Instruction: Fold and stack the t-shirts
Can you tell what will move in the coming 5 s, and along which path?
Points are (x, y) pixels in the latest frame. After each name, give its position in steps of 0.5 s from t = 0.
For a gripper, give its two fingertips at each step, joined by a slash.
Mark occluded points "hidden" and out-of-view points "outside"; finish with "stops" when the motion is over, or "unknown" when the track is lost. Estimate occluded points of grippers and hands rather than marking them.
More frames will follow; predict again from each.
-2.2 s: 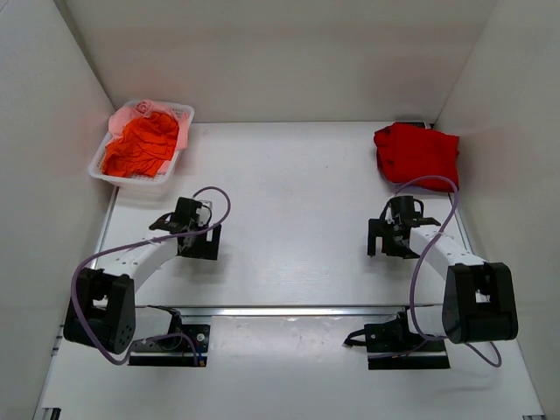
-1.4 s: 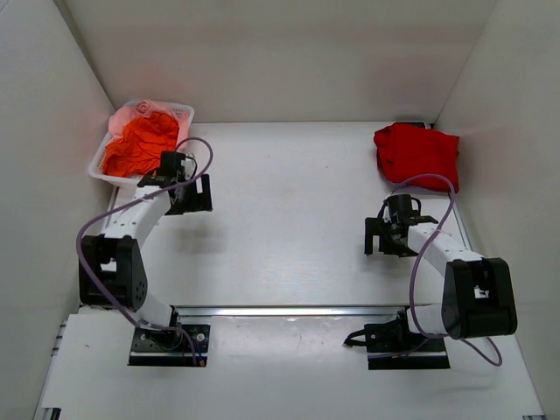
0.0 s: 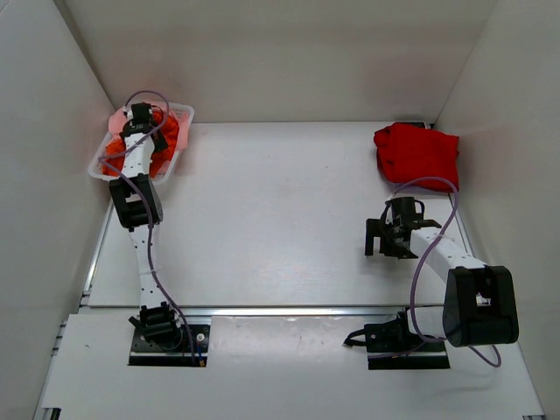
orange t-shirt: (143, 145) (146, 142) (211, 121) (263, 193) (272, 212) (271, 212) (265, 194) (272, 192) (283, 192) (293, 185) (295, 200)
robot's left gripper: (138, 159)/(157, 151) (150, 143)/(150, 143) (172, 77)/(172, 77) (217, 232)/(234, 224) (221, 235)/(238, 227) (226, 230)/(230, 228) (206, 187)/(206, 187) (189, 155)/(189, 155) (185, 142)/(185, 142) (213, 136)/(225, 132) (214, 212)/(232, 206)
robot's right gripper: (368, 253)/(400, 256) (368, 253)/(399, 256) (369, 253)/(401, 256) (362, 241)/(393, 243) (314, 238)/(335, 239) (289, 232)/(291, 232) (317, 180)/(319, 180) (397, 164)/(399, 164) (417, 146)/(419, 146) (375, 81)/(382, 84) (358, 165)/(379, 169)

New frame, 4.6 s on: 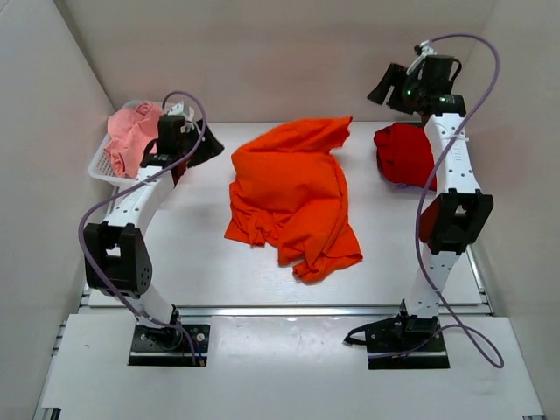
orange t-shirt: (295, 198) (295, 201) (295, 202) (291, 194) (281, 187) (275, 189) (274, 190) (274, 190) (303, 167) (290, 186) (289, 186)
robot's left gripper: (206, 154)/(223, 146) (216, 235)/(235, 229) (232, 227)/(244, 223) (226, 226)/(226, 226) (204, 214)/(204, 214) (206, 223)/(206, 223) (208, 226)/(208, 226) (209, 227)/(209, 227) (188, 139)/(188, 139) (138, 91)/(138, 91) (191, 114)/(191, 114)
robot's right gripper: (368, 96)/(386, 102) (350, 190)/(371, 193) (326, 256)/(347, 257) (325, 259)/(327, 259) (363, 216)/(383, 219) (349, 229)/(363, 235) (338, 221)/(349, 230) (343, 222)/(344, 223) (384, 148)/(386, 148) (413, 128)/(416, 127) (395, 129)/(397, 129)

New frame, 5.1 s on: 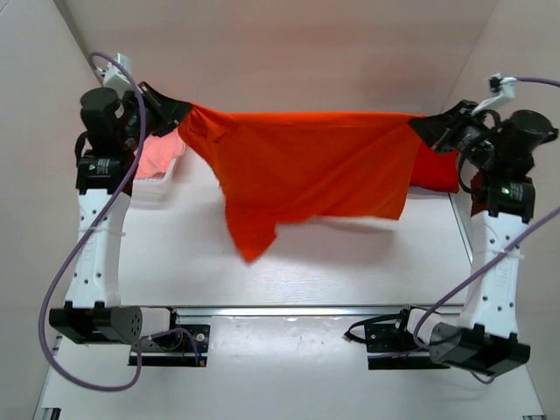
orange t-shirt: (299, 169) (287, 171) (277, 212) (276, 199) (277, 197) (277, 197) (278, 196) (284, 191) stops
robot's left gripper: (189, 104)/(189, 104) (189, 141)/(189, 141) (206, 101)/(206, 101) (208, 140)/(218, 128) (217, 239)/(231, 232) (210, 269)/(225, 263) (219, 243)/(219, 243) (223, 226)/(232, 219) (218, 234)/(229, 228) (220, 239)/(231, 235) (233, 223)/(233, 223)
robot's right gripper: (410, 120)/(412, 120) (406, 160)/(409, 159) (380, 140)/(382, 140) (361, 135)/(376, 141) (357, 192)/(375, 196) (353, 231)/(373, 235) (369, 239)/(371, 239) (377, 227)/(379, 228) (374, 229)/(377, 229) (373, 229)/(375, 229) (370, 228)/(372, 228)

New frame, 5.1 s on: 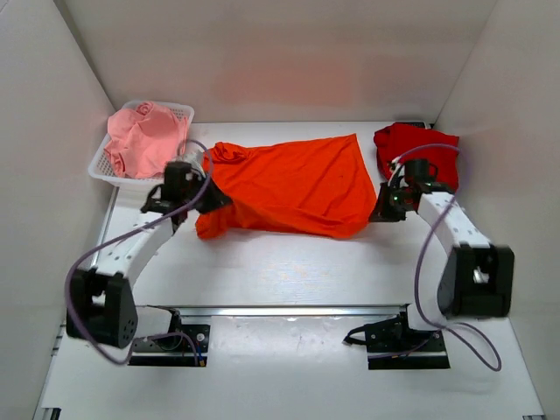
orange t-shirt: (285, 188) (297, 156) (271, 191) (282, 167) (276, 129) (289, 209) (283, 183) (268, 189) (279, 204) (267, 98) (281, 177)
robot's left gripper: (230, 200)/(230, 200) (176, 102)/(176, 102) (201, 92)/(201, 92) (200, 77)/(200, 77) (214, 157)/(214, 157) (213, 207)/(213, 207) (167, 111)/(167, 111) (162, 105)/(162, 105) (215, 98)/(215, 98) (185, 69)/(185, 69) (209, 230)/(209, 230)
robot's right gripper: (371, 219)/(373, 219) (432, 139)/(436, 139) (409, 119)/(412, 120) (390, 104)/(392, 104) (384, 170)/(386, 171) (383, 213)/(385, 214) (425, 148)/(428, 148) (432, 139)/(436, 138) (373, 140)/(376, 140) (400, 98)/(403, 98) (383, 213)/(385, 214)

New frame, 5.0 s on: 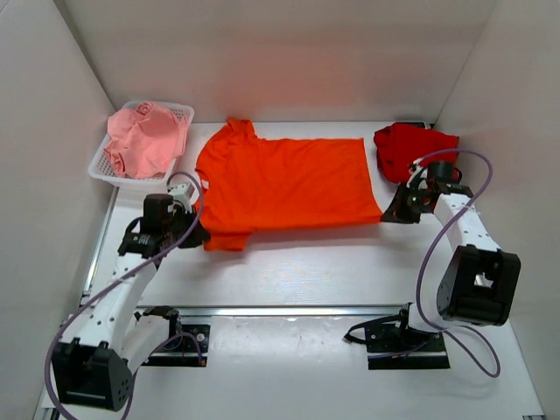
orange t-shirt: (282, 183) (285, 213) (285, 216) (285, 214) (285, 213) (285, 213) (285, 214) (283, 227) stops
robot's left gripper: (209, 235)/(209, 235) (218, 250)/(218, 250) (215, 233)/(215, 233) (215, 224)/(215, 224) (206, 215)/(219, 211) (217, 171)/(228, 167) (220, 221)/(230, 216) (215, 239)/(228, 232) (213, 171)/(224, 166) (220, 165)/(230, 161) (229, 165)/(239, 162)
robot's right gripper: (382, 218)/(385, 219) (375, 259)/(377, 260) (378, 251)/(380, 253) (378, 243)/(380, 244) (378, 229)/(385, 234) (374, 199)/(385, 204) (352, 221)/(363, 226) (353, 236)/(364, 242) (357, 199)/(369, 204) stops

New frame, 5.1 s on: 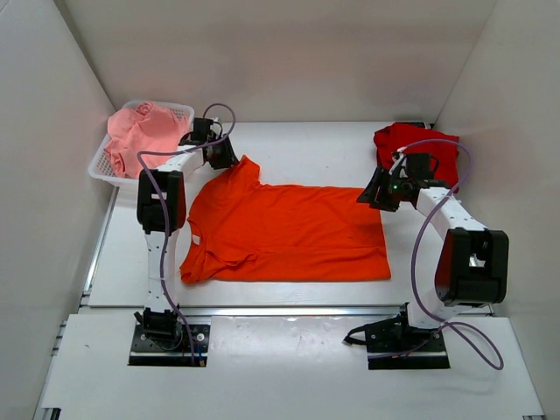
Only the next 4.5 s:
orange t-shirt: (283, 229) (283, 229) (283, 229) (283, 230) (282, 232) (281, 234) (281, 234) (282, 235) (283, 239) (283, 244)
robot's left gripper: (232, 166)/(239, 164) (233, 172)/(233, 172) (227, 157)/(227, 157) (222, 167)/(222, 167) (211, 183)/(211, 183) (214, 200)/(223, 196) (219, 188)/(221, 187) (217, 185)/(217, 185) (210, 201)/(210, 201) (202, 214)/(202, 214)
robot's right gripper: (359, 200)/(370, 205) (367, 196)/(381, 203) (369, 192)/(381, 197) (372, 188)/(374, 189) (375, 192)/(376, 193) (370, 206)/(372, 207) (369, 206)/(371, 207) (370, 207)/(372, 207) (378, 203)/(380, 204) (380, 222)/(382, 222)

